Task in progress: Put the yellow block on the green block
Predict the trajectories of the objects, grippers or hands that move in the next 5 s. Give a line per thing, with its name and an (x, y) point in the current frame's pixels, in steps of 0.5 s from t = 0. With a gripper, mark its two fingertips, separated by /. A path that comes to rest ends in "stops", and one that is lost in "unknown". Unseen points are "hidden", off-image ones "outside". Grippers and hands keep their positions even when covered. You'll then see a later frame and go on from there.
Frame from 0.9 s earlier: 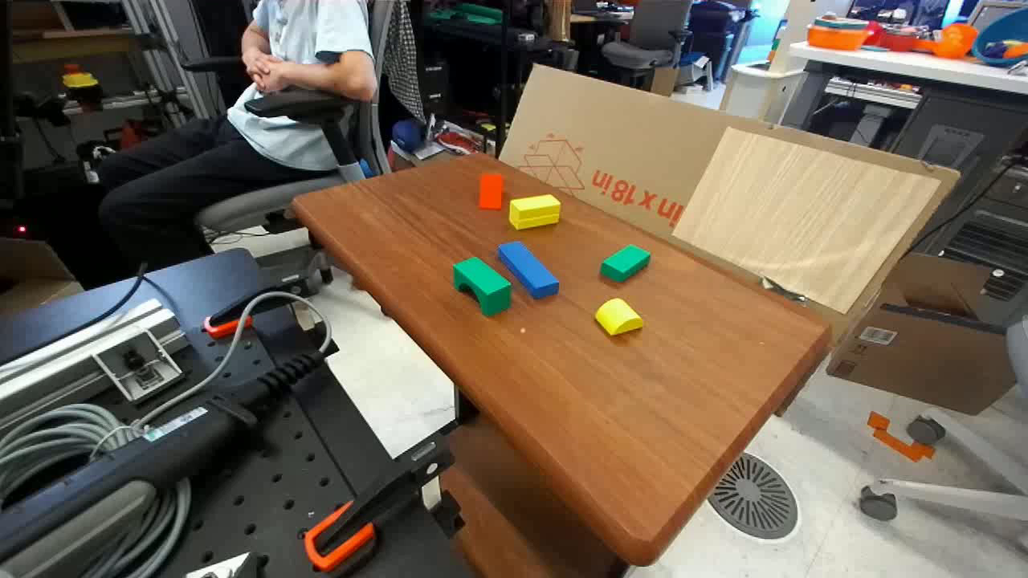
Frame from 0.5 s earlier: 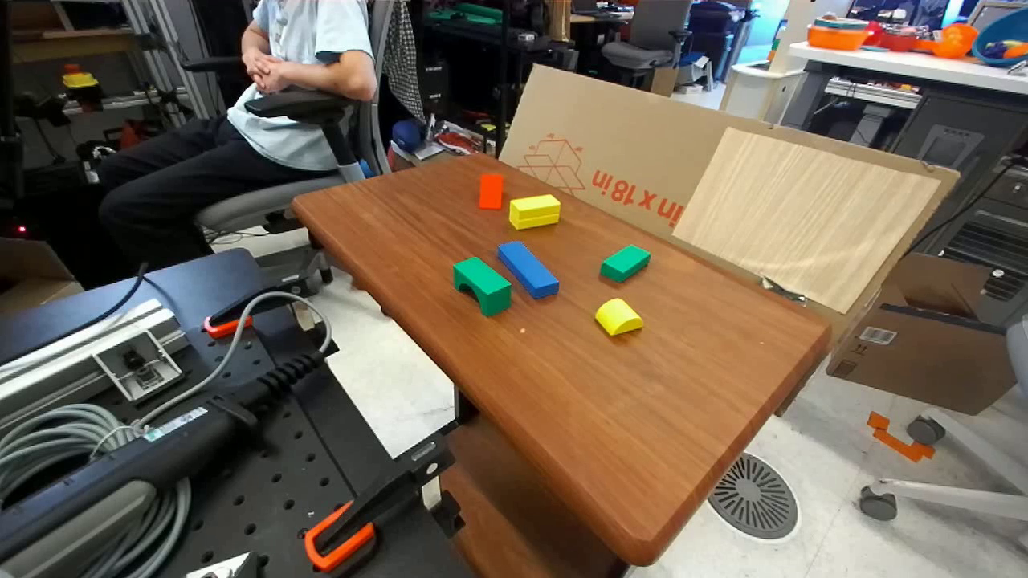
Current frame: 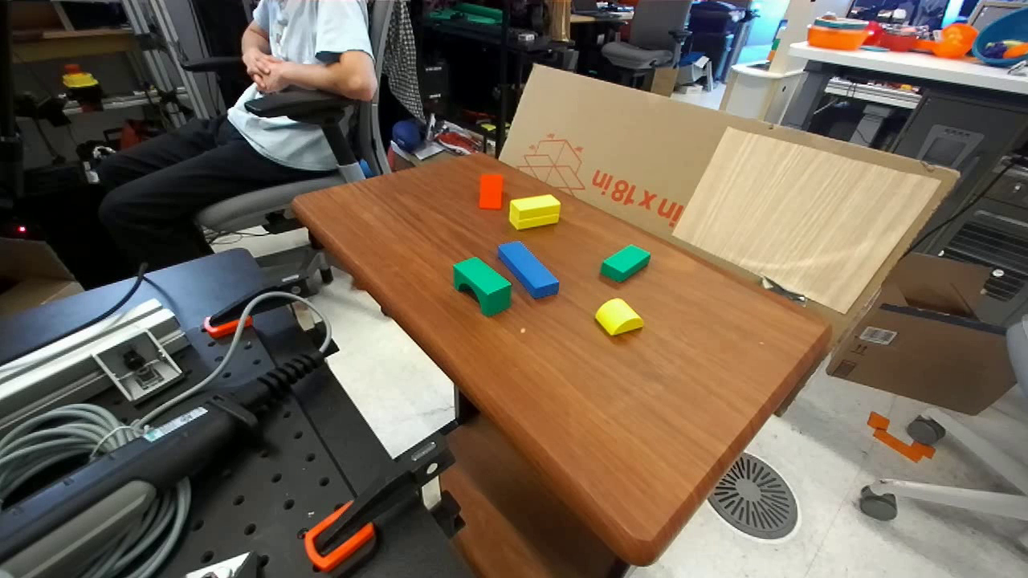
yellow rectangular block: (535, 212) (535, 212) (535, 212) (535, 212) (535, 212) (529, 208) (485, 191) (435, 194) (458, 200) (496, 206) (543, 218)
gripper: outside (407, 21)/(378, 13) (475, 136)/(444, 118) (539, 181)/(506, 164) (552, 217)/(520, 199) (538, 221)/(523, 213) (509, 194)/(494, 188) (433, 209)/(411, 205) (446, 218)/(416, 219) (513, 206)/(484, 213) (565, 218)/(544, 230)

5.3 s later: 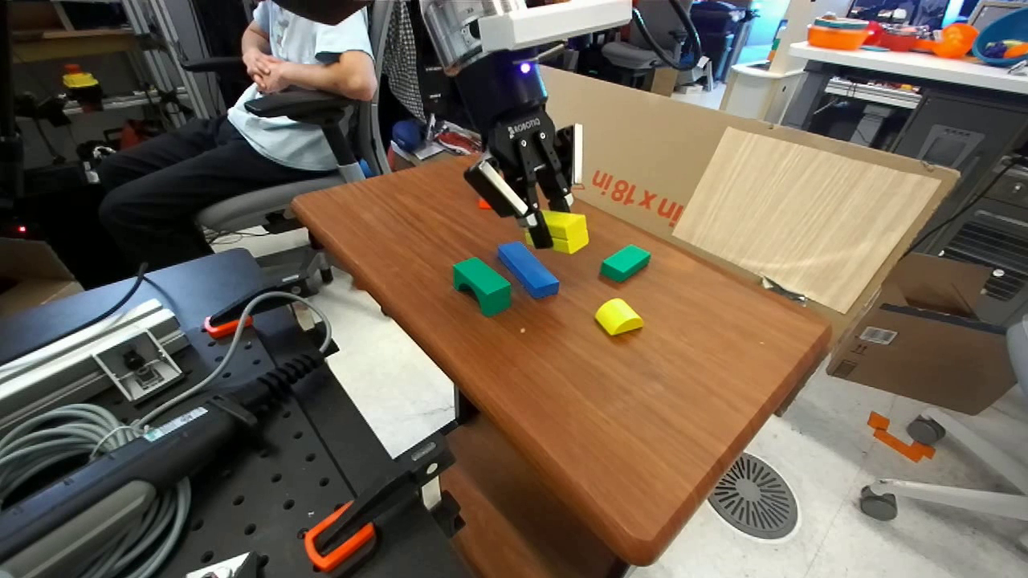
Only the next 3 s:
yellow rectangular block: (557, 231) (531, 228) (505, 225) (488, 230) (478, 247) (477, 260) (480, 263)
gripper: (567, 232)/(548, 244) (507, 250)/(482, 257) (504, 234)/(476, 238) (503, 229)/(475, 233) (487, 259)/(458, 262) (493, 266)/(462, 269) (510, 261)/(447, 265)

